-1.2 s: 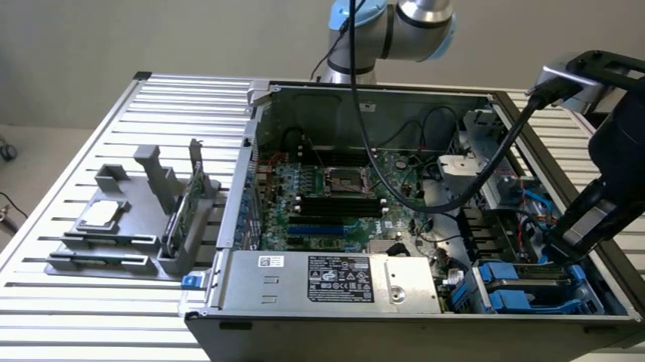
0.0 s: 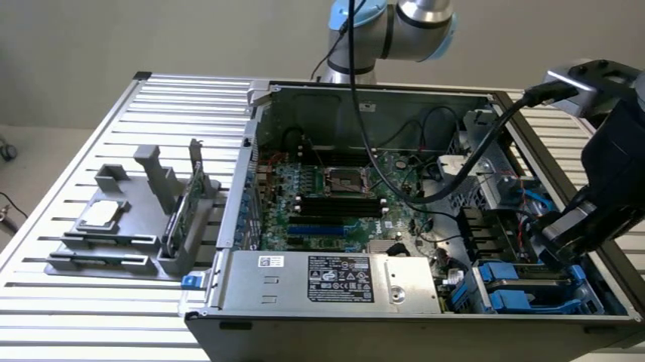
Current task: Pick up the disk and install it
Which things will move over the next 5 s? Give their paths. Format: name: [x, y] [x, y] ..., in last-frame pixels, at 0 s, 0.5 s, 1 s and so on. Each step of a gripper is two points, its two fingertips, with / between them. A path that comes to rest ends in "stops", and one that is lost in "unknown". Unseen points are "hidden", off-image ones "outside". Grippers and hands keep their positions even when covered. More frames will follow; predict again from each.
gripper: [549, 268]/[549, 269] [549, 270]/[549, 270] [550, 272]/[549, 272] [559, 274]/[559, 274] [581, 275]/[580, 275] [583, 272]/[583, 273] [583, 271]/[582, 271] [582, 269]/[581, 269] stops

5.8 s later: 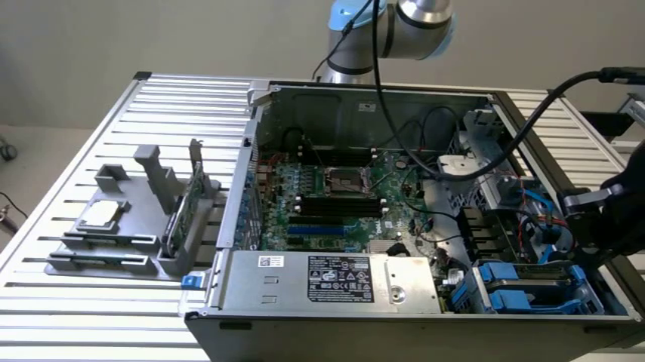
gripper: [580, 265]/[580, 265] [580, 265]/[580, 265] [580, 266]/[580, 266] [580, 268]/[580, 267] [580, 269]/[579, 269] [580, 270]/[579, 270] [578, 271]/[578, 270] [577, 271]/[575, 270] [583, 275]/[565, 266] [584, 276]/[562, 264] [581, 280]/[559, 267]

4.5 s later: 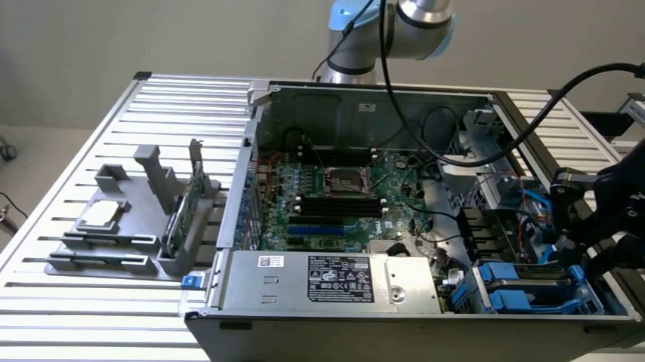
gripper: [584, 276]/[562, 264] [581, 280]/[559, 267] [577, 284]/[556, 271] [574, 282]/[554, 268] [570, 276]/[551, 261] [571, 276]/[553, 260] [570, 275]/[553, 259] [567, 271]/[551, 255] stops

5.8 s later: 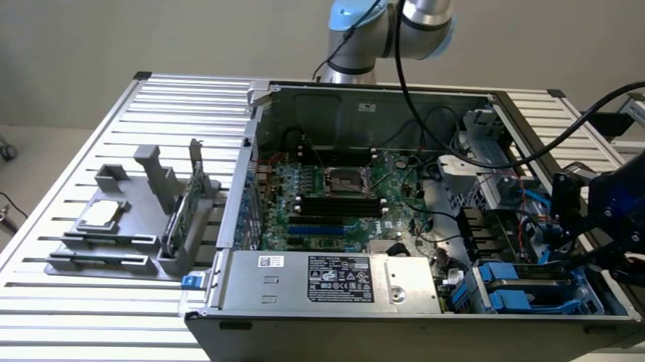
gripper: [569, 267]/[554, 251] [568, 265]/[553, 249] [568, 264]/[553, 248] [565, 262]/[551, 246] [559, 258]/[552, 249] [555, 254]/[550, 248] [554, 250]/[550, 244] [549, 248]/[545, 242] [542, 248]/[538, 242] [538, 247]/[534, 242] [537, 249]/[533, 243]

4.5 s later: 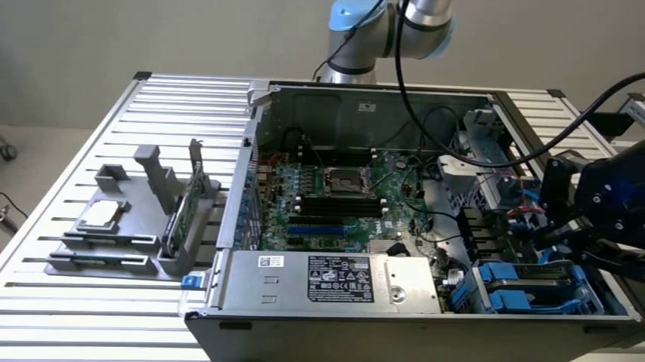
gripper: [538, 247]/[534, 242] [537, 249]/[533, 243] [539, 257]/[535, 251] [540, 261]/[536, 255] [541, 262]/[537, 256] [542, 263]/[538, 257] [545, 266]/[541, 260] [548, 270]/[544, 264] stops

